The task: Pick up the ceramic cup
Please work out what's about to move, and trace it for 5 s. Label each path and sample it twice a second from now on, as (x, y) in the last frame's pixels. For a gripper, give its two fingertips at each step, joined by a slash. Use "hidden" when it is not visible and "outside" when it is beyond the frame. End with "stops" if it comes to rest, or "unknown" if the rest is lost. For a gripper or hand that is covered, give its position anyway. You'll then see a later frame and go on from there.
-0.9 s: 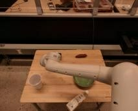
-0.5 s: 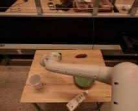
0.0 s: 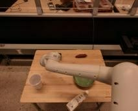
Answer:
robot's right gripper: (43, 57)/(40, 62) (43, 57)/(40, 62) (43, 57)/(40, 62) (42, 58)/(39, 63) (38, 58)/(35, 63) (38, 59)/(36, 63) (48, 61)/(41, 67) (53, 62)/(44, 68) (51, 68)/(41, 72) (49, 70)/(39, 74) (48, 74)/(38, 78)

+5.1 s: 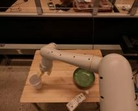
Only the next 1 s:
robot's right gripper: (48, 74)/(38, 78) (46, 76)/(37, 80) (42, 78)/(40, 79)

